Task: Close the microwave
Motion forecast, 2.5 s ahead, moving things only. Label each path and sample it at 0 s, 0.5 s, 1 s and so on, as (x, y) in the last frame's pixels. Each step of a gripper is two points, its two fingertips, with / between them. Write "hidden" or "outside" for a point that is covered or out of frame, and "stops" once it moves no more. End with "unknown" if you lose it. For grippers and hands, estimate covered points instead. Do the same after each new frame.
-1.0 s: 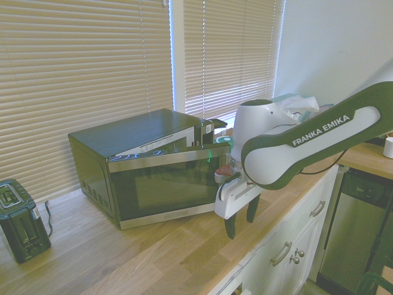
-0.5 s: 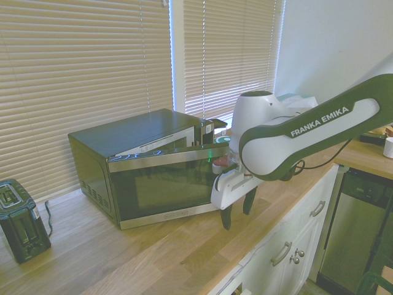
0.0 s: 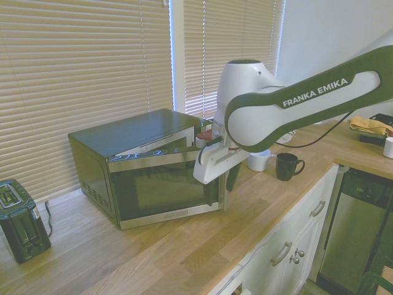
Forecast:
microwave door: (171, 185) (171, 185) (165, 178) (160, 173) stops
gripper: (229, 189)/(211, 202) (215, 173)/(197, 184) (205, 155)/(187, 163) (193, 148)/(176, 154) (187, 156)/(170, 164) (202, 176)/(186, 187)

